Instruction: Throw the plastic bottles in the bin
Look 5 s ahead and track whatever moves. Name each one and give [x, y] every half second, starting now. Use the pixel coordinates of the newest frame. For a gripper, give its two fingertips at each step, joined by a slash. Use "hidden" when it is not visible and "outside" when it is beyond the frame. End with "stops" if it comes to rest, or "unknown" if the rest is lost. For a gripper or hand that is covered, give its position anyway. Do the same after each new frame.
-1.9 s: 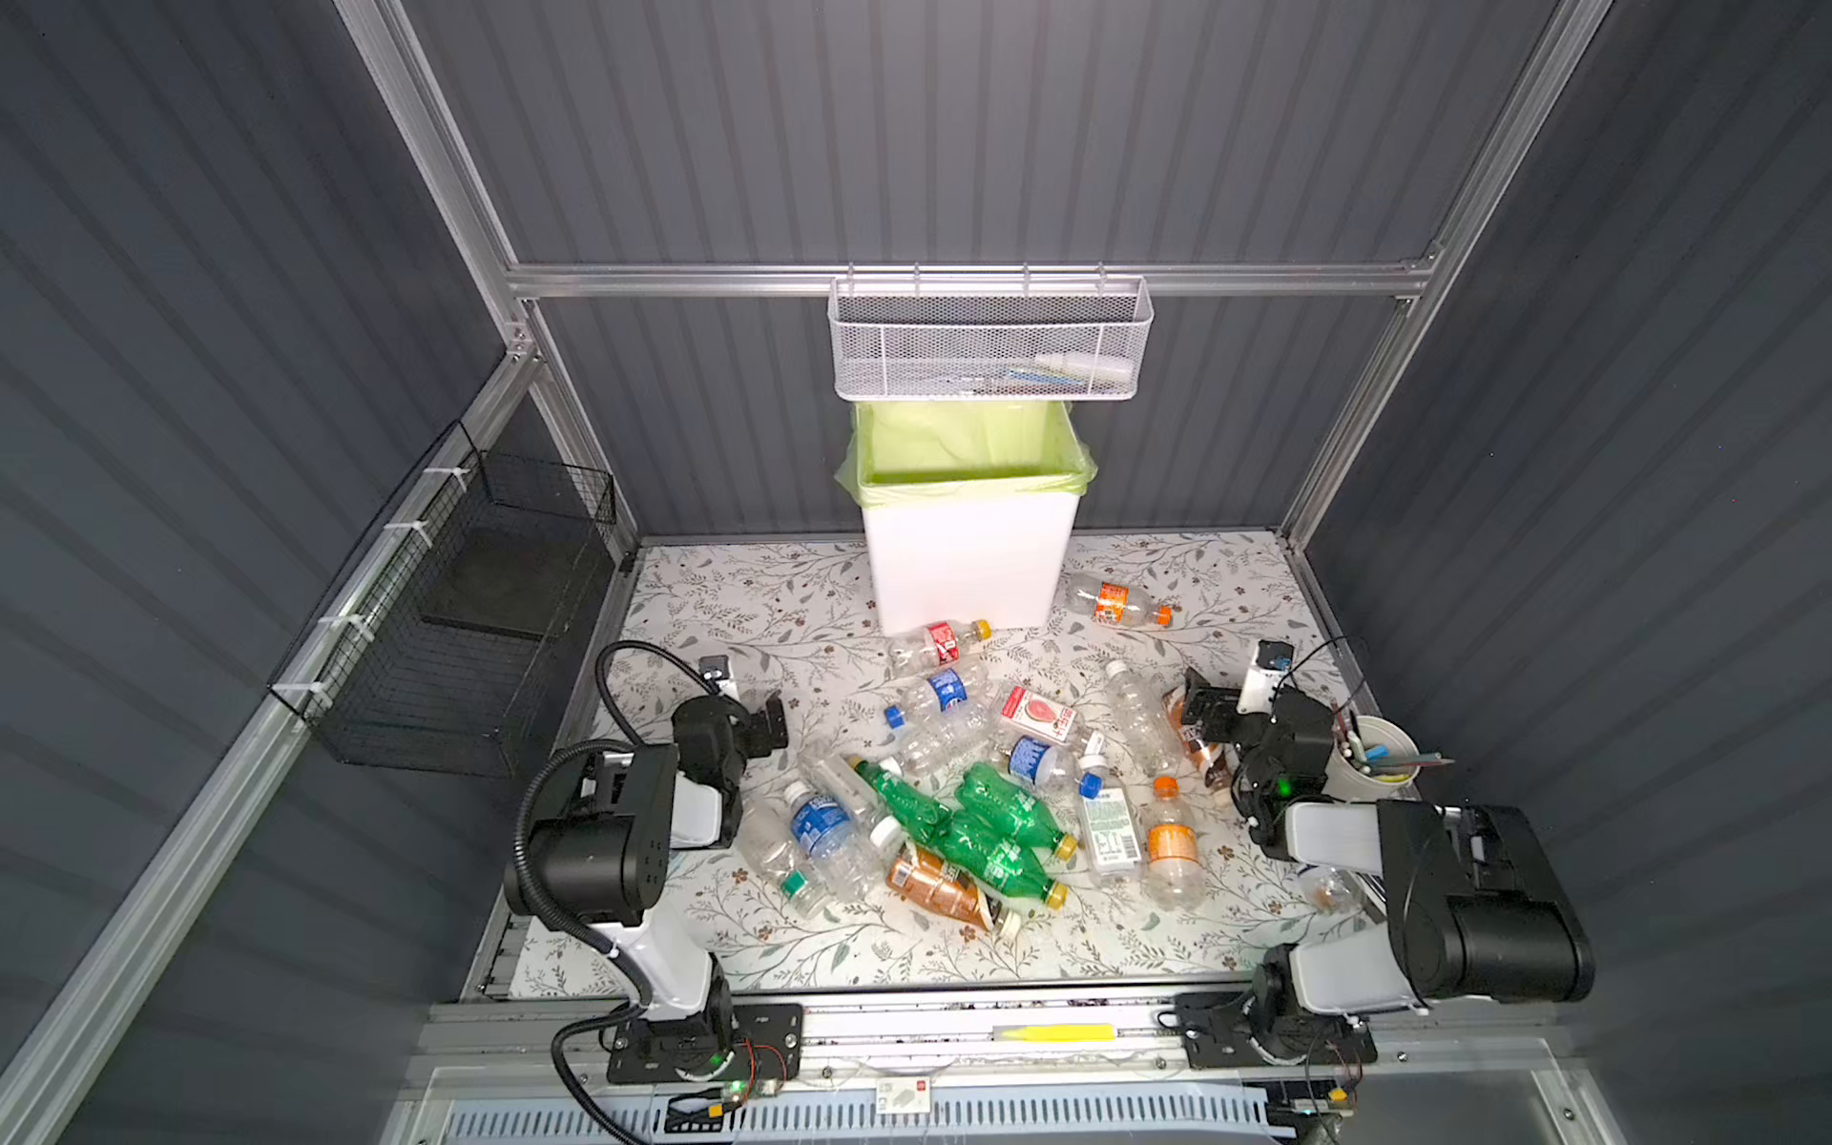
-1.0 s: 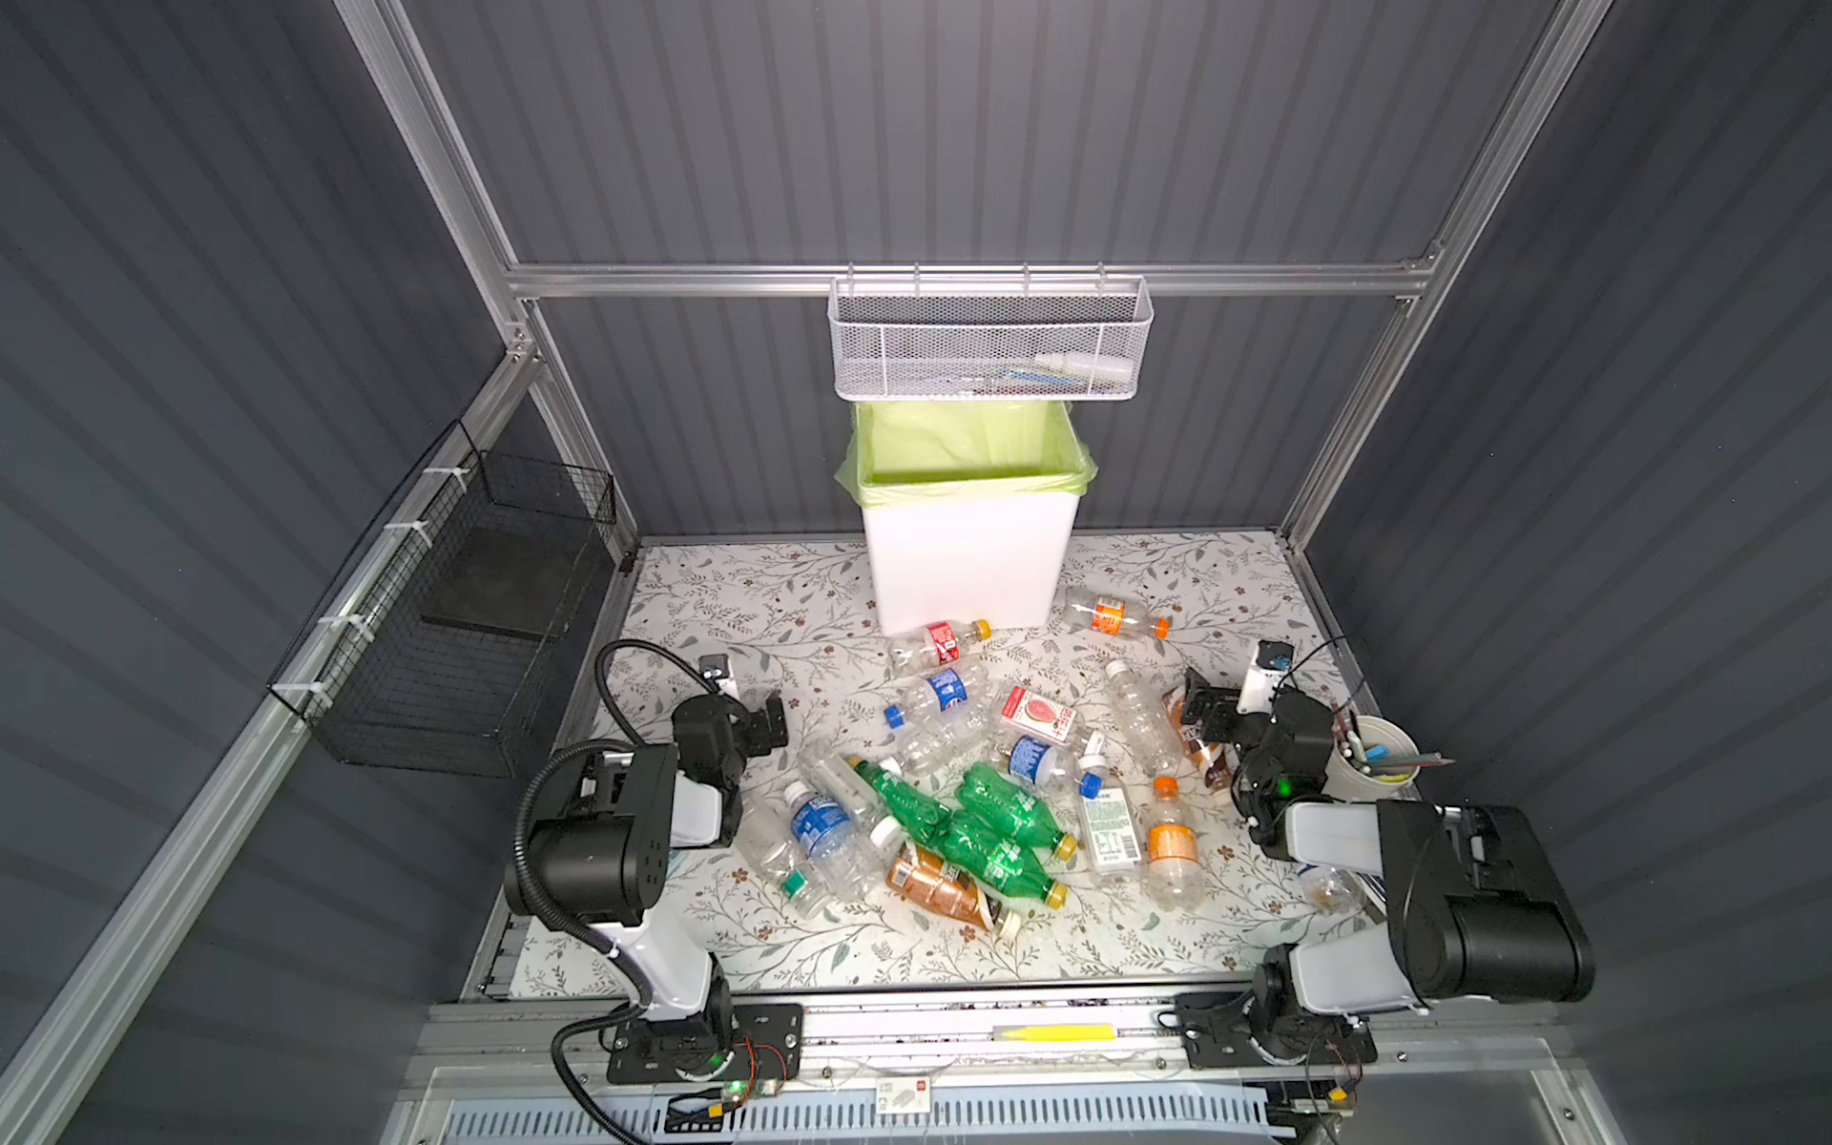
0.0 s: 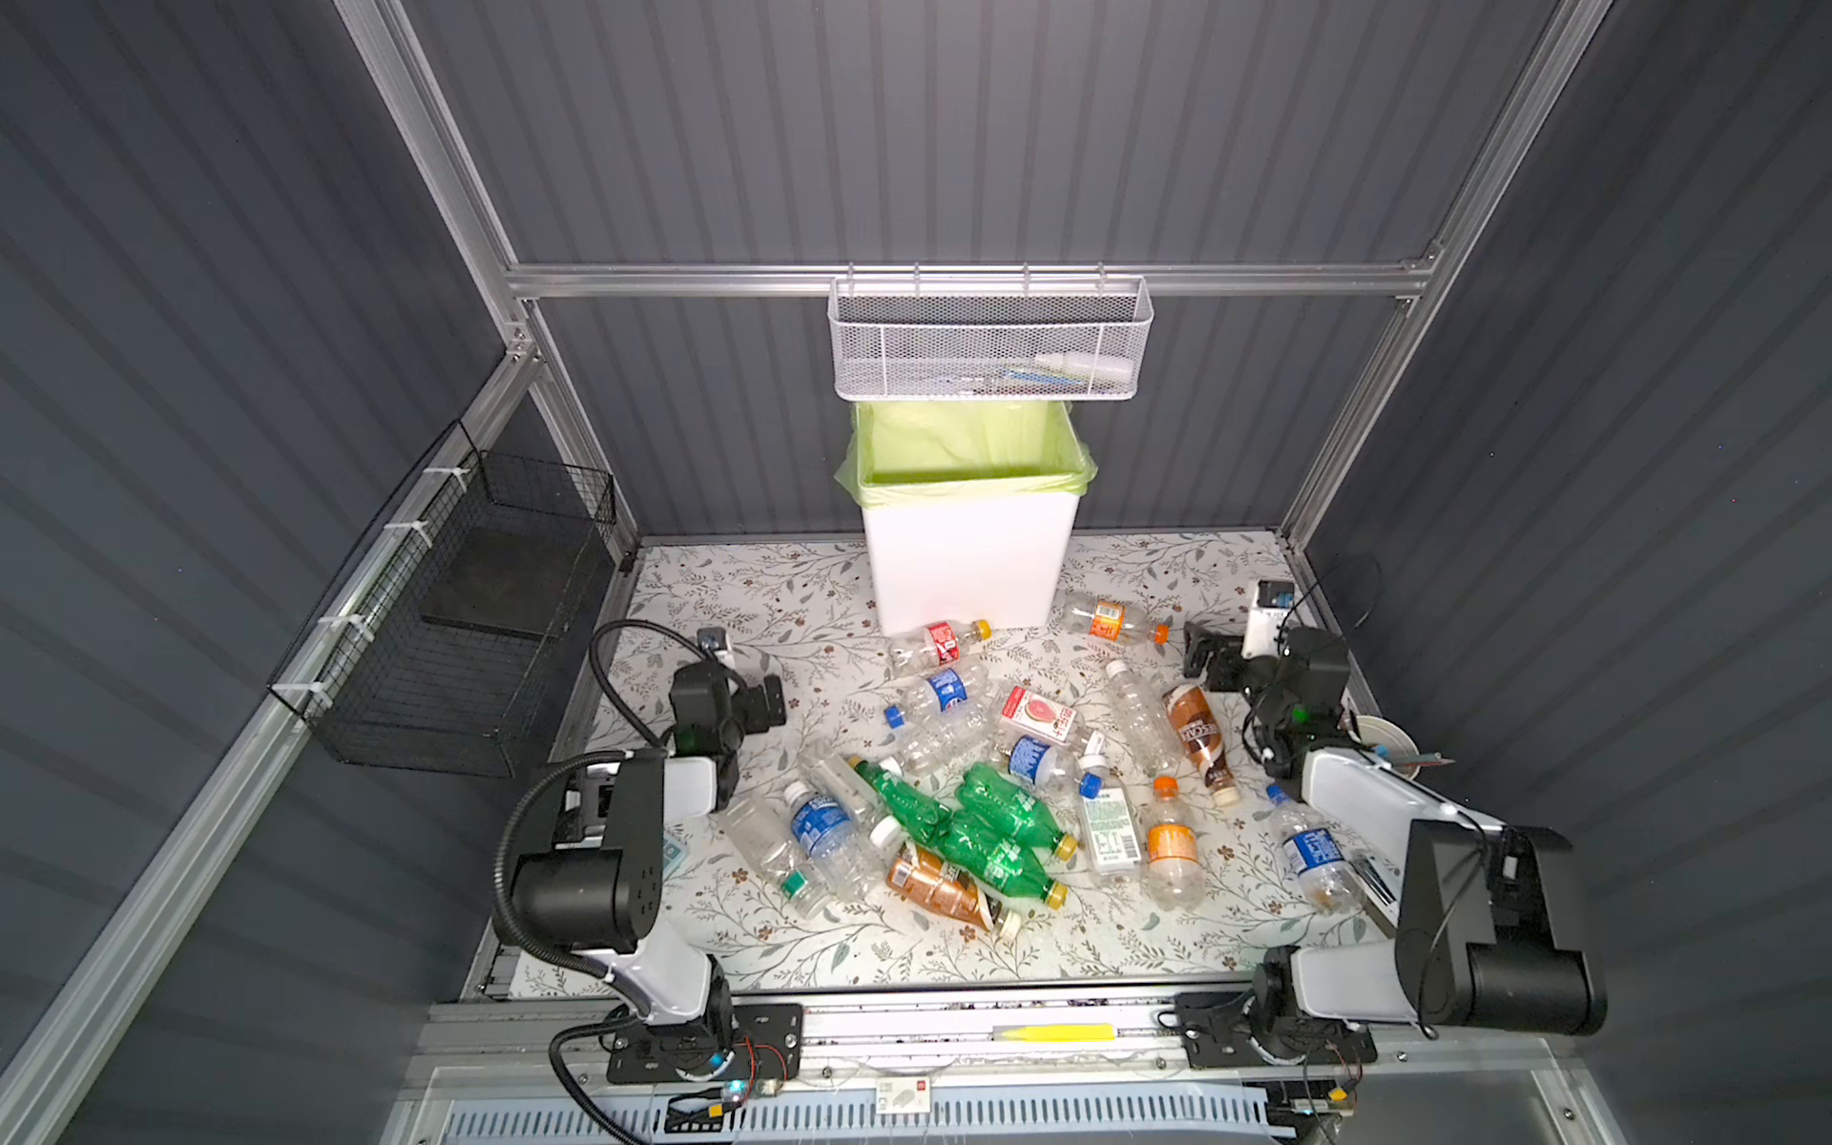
slim clear bottle with orange label: [1111, 621] [1111, 621] [1112, 618] [1116, 614] [1123, 612] [1145, 593] [1118, 519] [1035, 452] hidden hidden hidden
robot's left gripper: [699, 683]/[765, 676] [693, 662]/[759, 647] [695, 679]/[761, 663] [693, 683]/[759, 667] [689, 687]/[756, 670] [690, 697]/[756, 678] [686, 703]/[750, 678] [687, 703]/[750, 676] [690, 704]/[753, 678] [697, 735]/[760, 701] [695, 802]/[759, 755]
robot's right gripper: [1189, 626]/[1257, 623] [1125, 574]/[1179, 540] [1096, 621]/[1132, 586] [1091, 630]/[1122, 599] [1092, 631]/[1116, 606] [1118, 596]/[1142, 576] [1243, 412]/[1292, 401] [1107, 293]/[1149, 282] [1019, 401]/[1089, 377] [1129, 511]/[1205, 506] [1177, 609]/[1251, 619]

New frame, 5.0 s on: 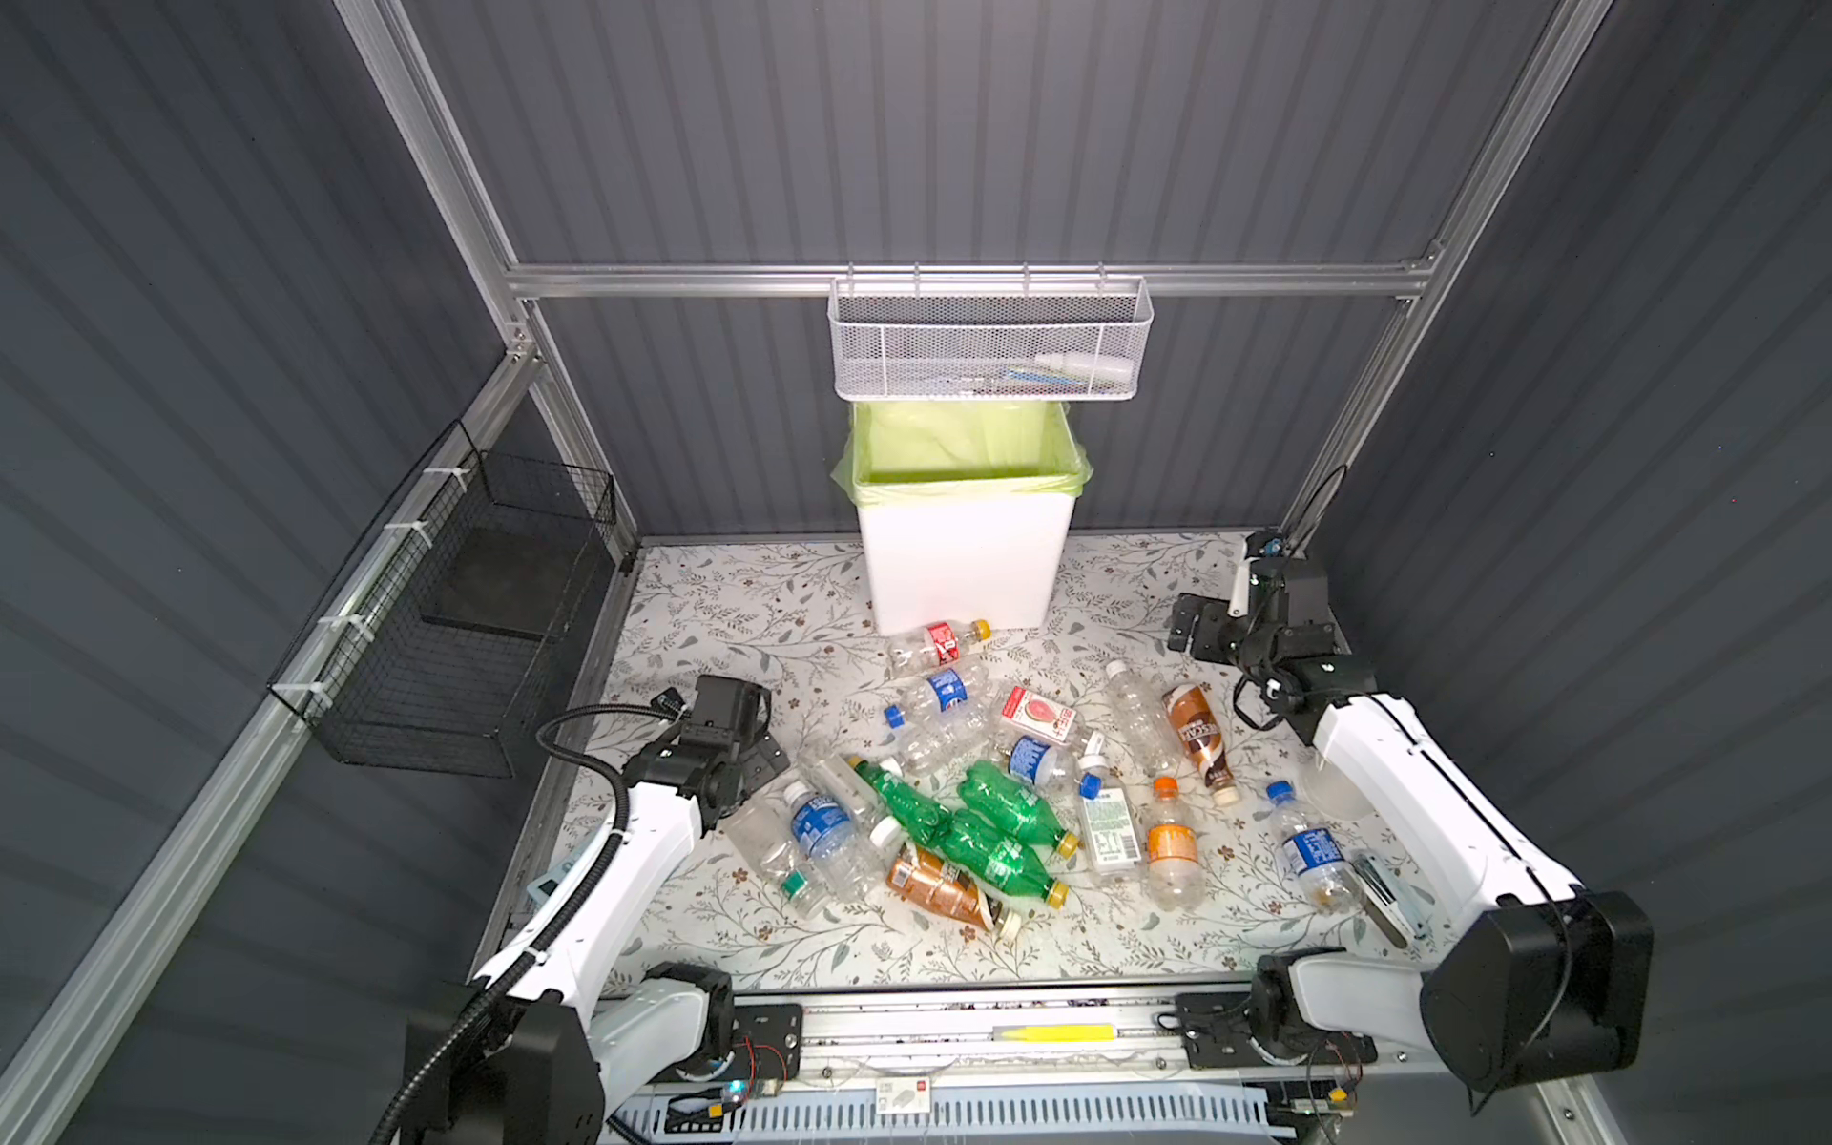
clear bottle with green neck label: [770, 853] [770, 853] [770, 853] [757, 826] [718, 474] [916, 452] hidden hidden hidden hidden hidden
brown-label bottle: [1199, 739] [1199, 739] [1199, 739] [1199, 739] [1199, 739] [1199, 739] [1199, 739] [1199, 739] [1199, 739] [1199, 736] [1258, 538]
robot's left gripper: [697, 798]/[761, 752] [716, 835]/[769, 792] [738, 846]/[780, 811] [734, 824]/[767, 796] [664, 447]/[710, 424] [862, 365]/[926, 346] [801, 333]/[885, 320] [793, 455]/[874, 450] [732, 527]/[811, 513] [727, 558]/[802, 539] [727, 591]/[799, 571]
robot's right gripper: [1177, 607]/[1251, 617] [1178, 617]/[1252, 629] [1178, 619]/[1251, 631] [1176, 623]/[1249, 635] [1203, 612]/[1280, 625] [1206, 613]/[1281, 628] [1184, 650]/[1255, 661] [1181, 699]/[1240, 703] [1176, 718]/[1227, 718] [1176, 714]/[1217, 714] [1230, 518]/[1272, 521]

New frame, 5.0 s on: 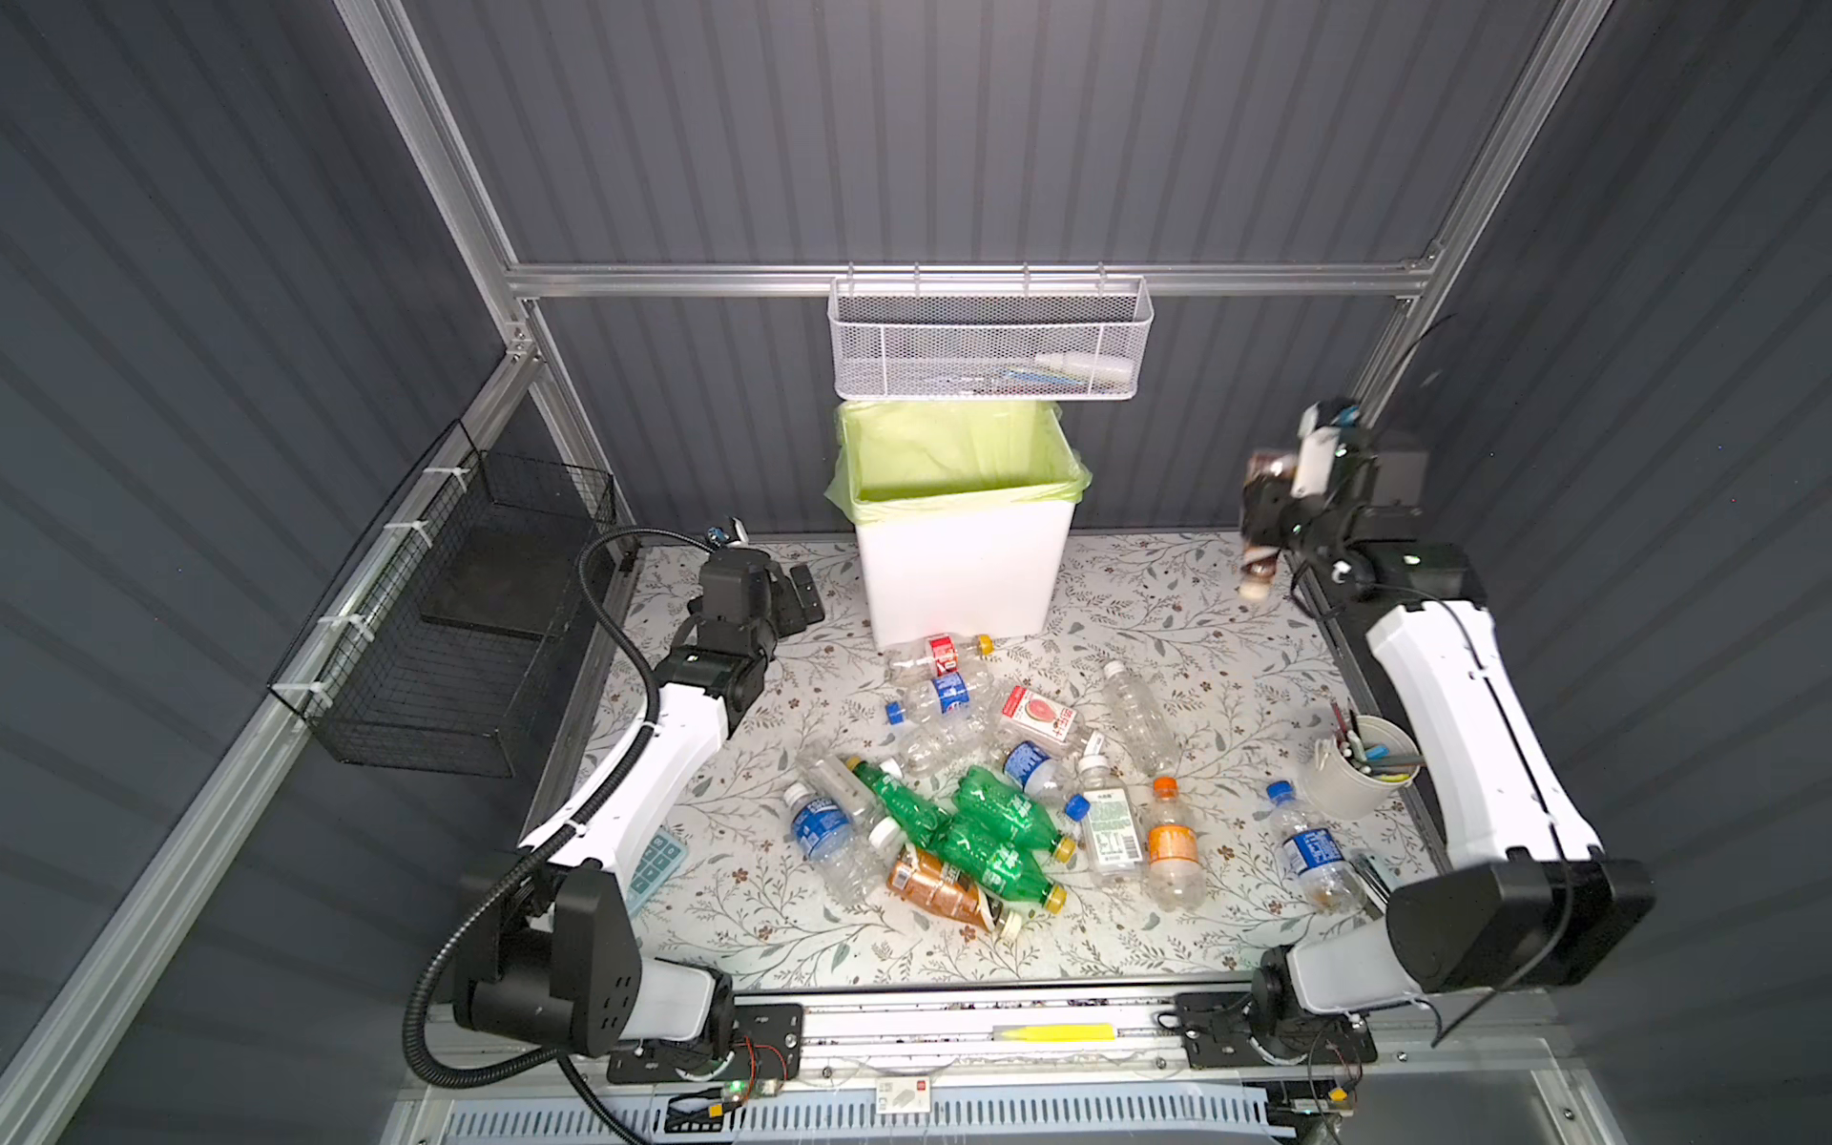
brown-label bottle: [1262, 524] [1097, 414] hidden hidden hidden hidden hidden hidden hidden hidden hidden
robot's left gripper: [727, 594]/[798, 574] [739, 609]/[807, 588] [743, 625]/[809, 603] [746, 635]/[812, 613] [751, 648]/[816, 627] [755, 653]/[819, 633] [759, 654]/[823, 634] [760, 655]/[823, 635] [762, 660]/[825, 641] stops
robot's right gripper: [1242, 492]/[1285, 495] [1151, 283]/[1184, 298] [1094, 366]/[1165, 378] [1181, 616]/[1260, 635] [1236, 744]/[1317, 777] [1271, 783]/[1347, 831] [1252, 773]/[1321, 823] [1232, 760]/[1298, 808] [1241, 771]/[1309, 819] stops

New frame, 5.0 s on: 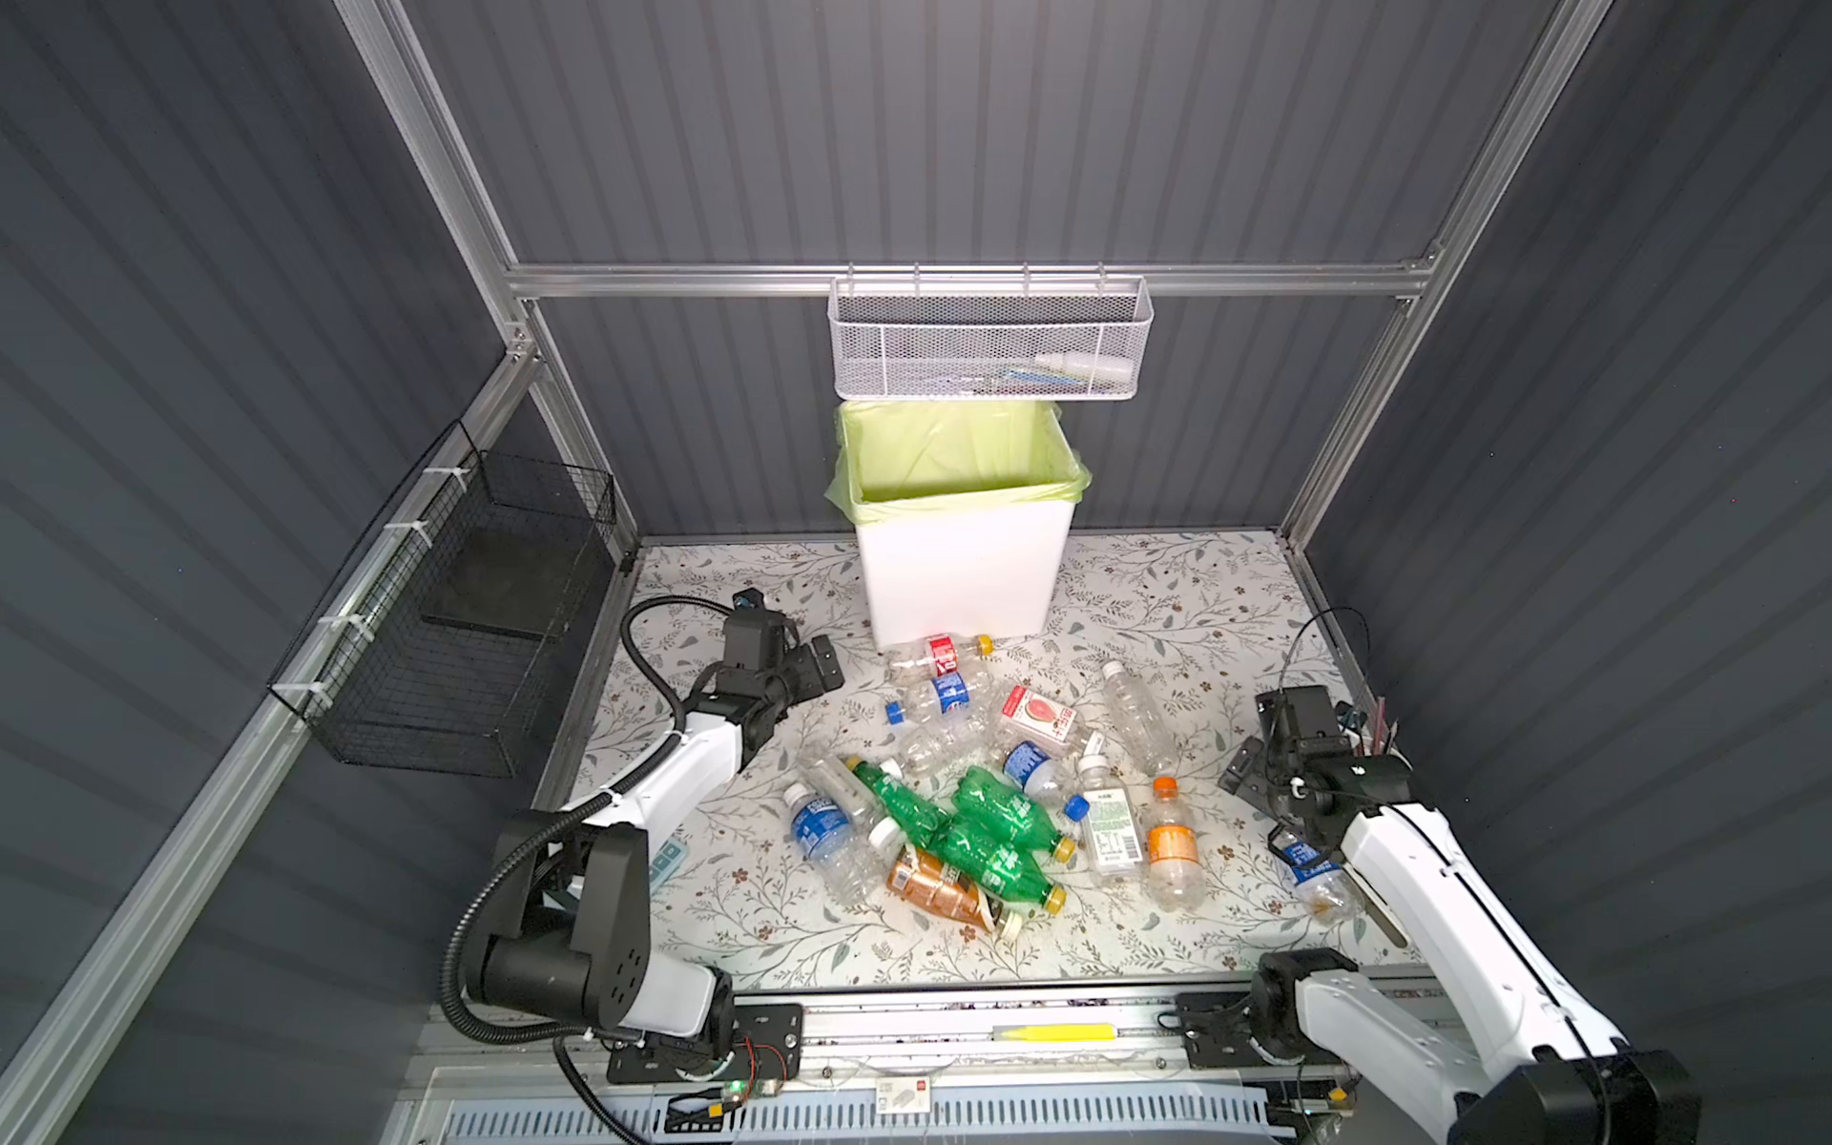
blue-label bottle with blue cap: [1305, 859] [1305, 859] [1305, 859] [1305, 860] [1305, 862] [1310, 859] [1305, 859] [1305, 859] [1305, 861] [1282, 865] [1239, 871]
robot's right gripper: [1250, 773]/[1324, 821] [1260, 801]/[1329, 856] [1251, 801]/[1318, 857] [1269, 798]/[1338, 857] [1298, 777]/[1369, 838] [1290, 753]/[1360, 806] [1277, 744]/[1343, 793] [1272, 731]/[1337, 775] [1270, 745]/[1334, 794] [1260, 785]/[1320, 842] [1227, 810]/[1290, 865]

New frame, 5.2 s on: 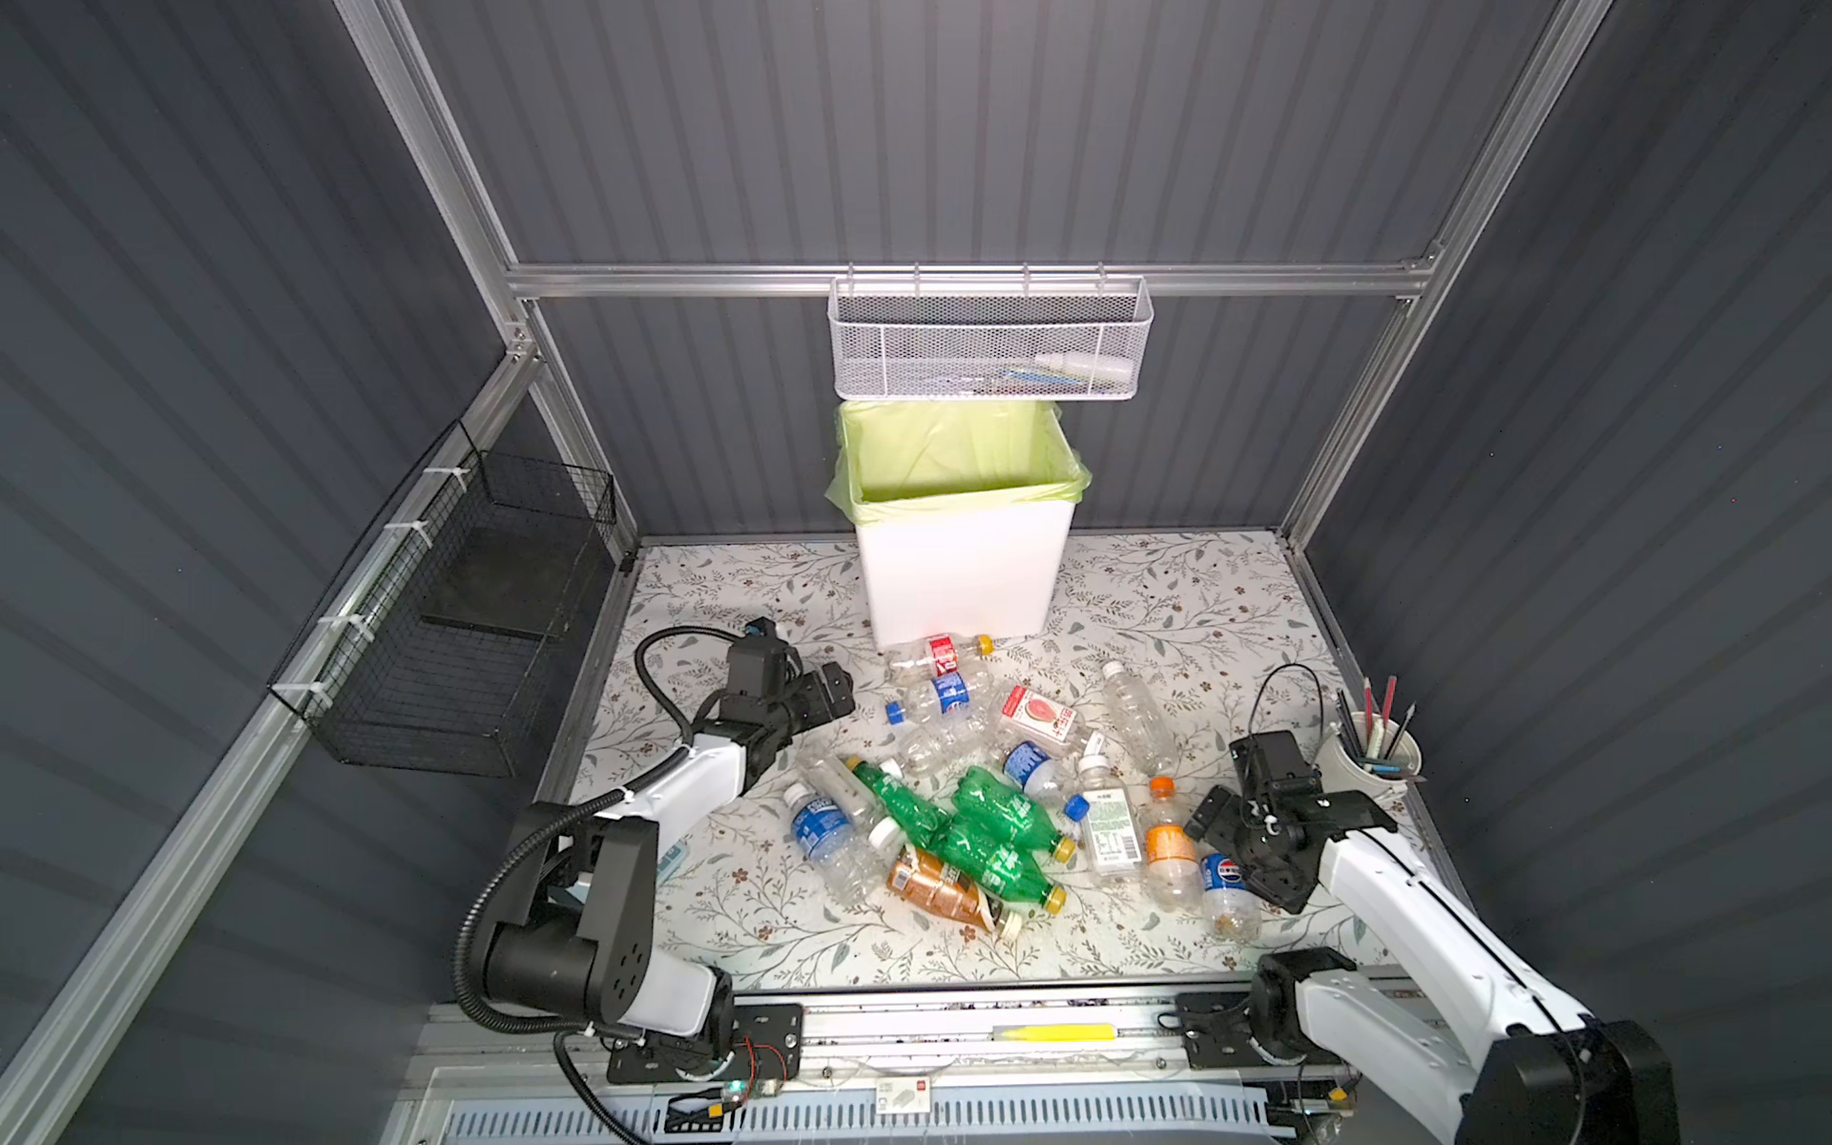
blue-label bottle with blue cap: [1222, 873] [1222, 885] [1246, 800] [1325, 470] [1072, 361] [890, 495] hidden hidden hidden hidden hidden
wide bottle with orange cap and label: [1168, 844] [1165, 844] [1165, 844] [1178, 844] [1171, 844] [1166, 844] [1167, 844] [1168, 844] [1168, 844] [1170, 830] [1237, 591]
robot's left gripper: [787, 697]/[845, 676] [786, 698]/[845, 677] [785, 702]/[843, 679] [780, 707]/[836, 678] [769, 704]/[825, 670] [760, 721]/[819, 685] [765, 781]/[826, 737] [763, 803]/[826, 759] [768, 790]/[832, 750] [772, 782]/[836, 743] [770, 775]/[835, 737]
robot's right gripper: [1205, 826]/[1270, 876] [1207, 850]/[1251, 882] [1235, 765]/[1279, 790] [1305, 415]/[1353, 436] [1069, 287]/[1106, 311] [1068, 341]/[1129, 365] [1128, 548]/[1191, 568] [1133, 754]/[1196, 775] [1143, 826]/[1194, 844] [1150, 829]/[1188, 842] [1207, 608]/[1246, 621]

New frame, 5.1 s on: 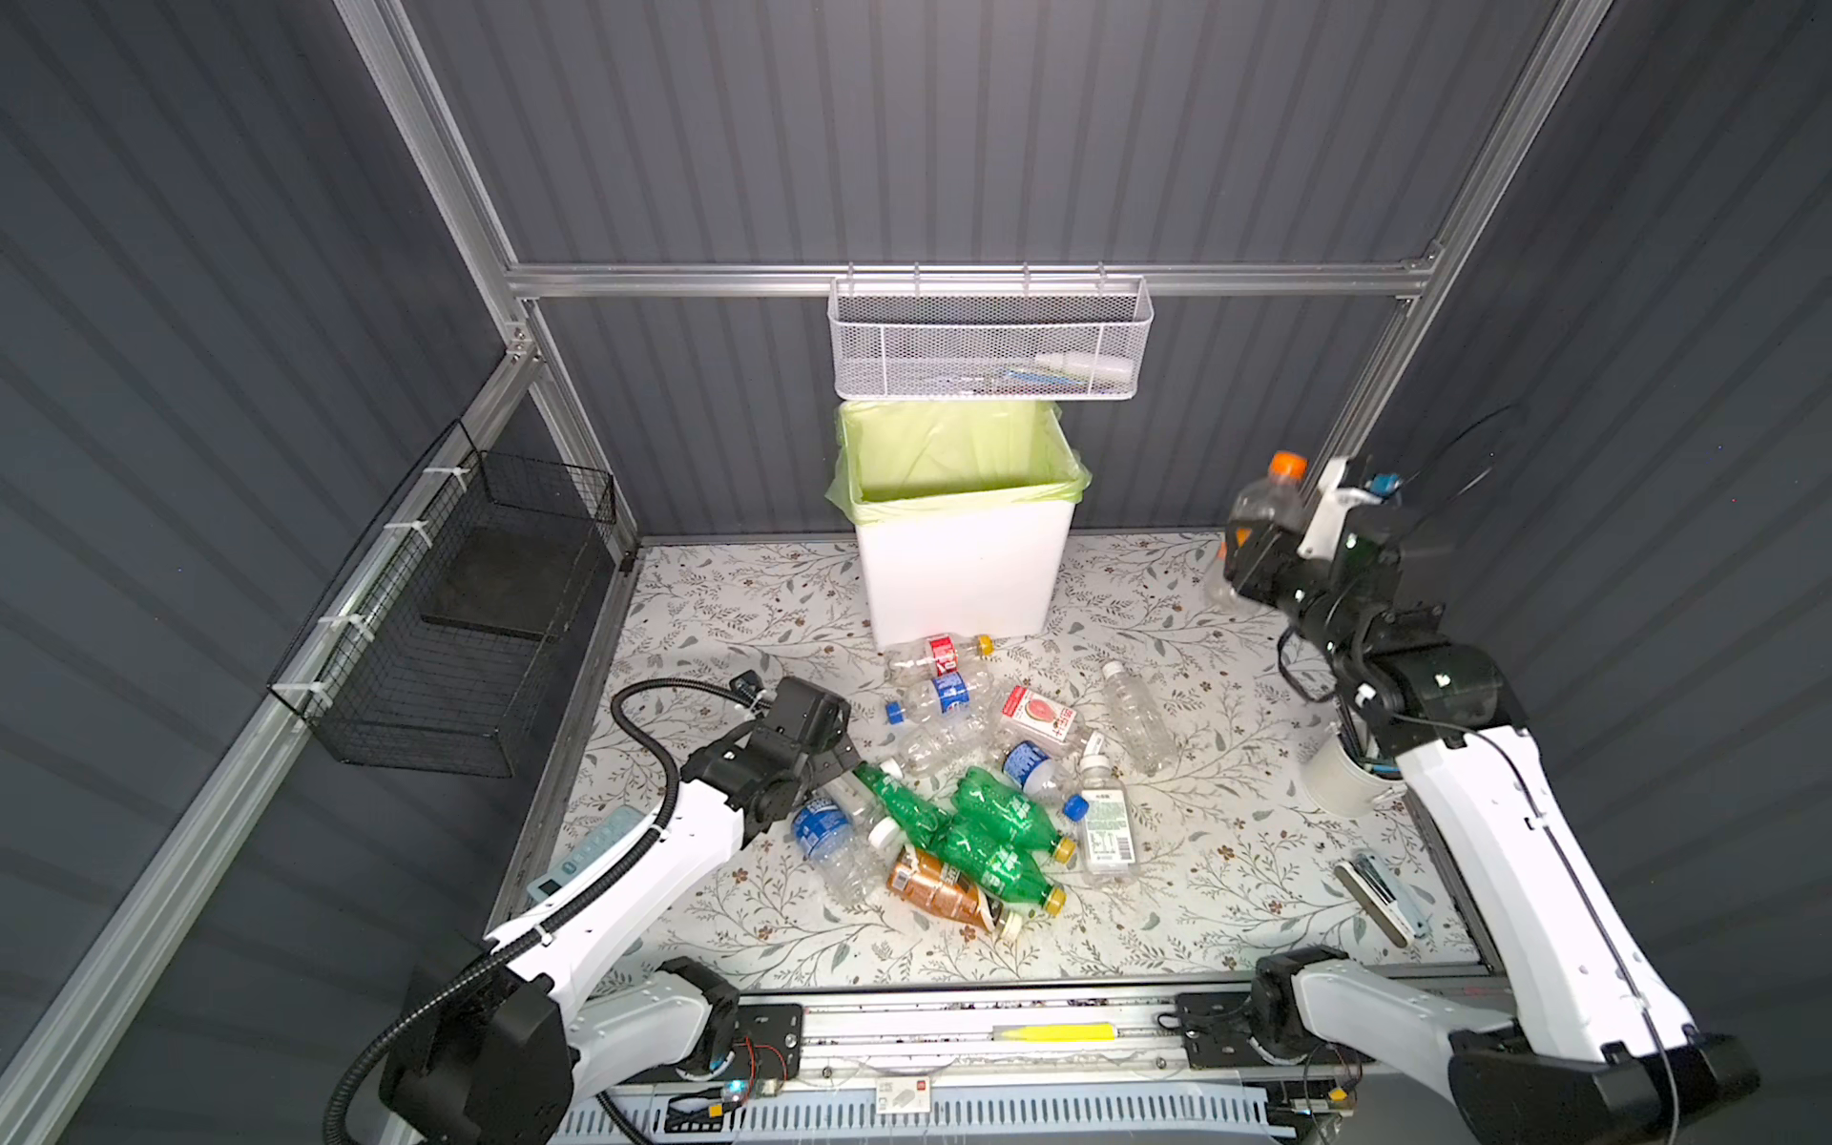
wide bottle with orange cap and label: [1254, 532] [1177, 355] hidden hidden hidden hidden hidden hidden hidden hidden hidden
blue-label bottle with white cap: [827, 839] [827, 839] [827, 839] [827, 839] [827, 839] [827, 839] [827, 839] [826, 838] [814, 800] [786, 605] [773, 361]
robot's left gripper: [770, 773]/[835, 736] [775, 770]/[841, 736] [772, 767]/[838, 732] [794, 775]/[851, 742] [809, 770]/[857, 740] [807, 778]/[857, 746] [792, 797]/[842, 760] [803, 850]/[849, 816] [812, 842]/[846, 819] [749, 610]/[793, 589] [806, 338]/[865, 326]
robot's right gripper: [1226, 528]/[1265, 541] [1012, 341]/[1048, 356] [1057, 392]/[1120, 404] [1130, 602]/[1192, 624] [1156, 627]/[1218, 655] [1169, 637]/[1231, 668] [1171, 641]/[1232, 673] [1166, 644]/[1225, 675] [1165, 650]/[1225, 680] [1183, 628]/[1245, 659] [1197, 618]/[1258, 648]

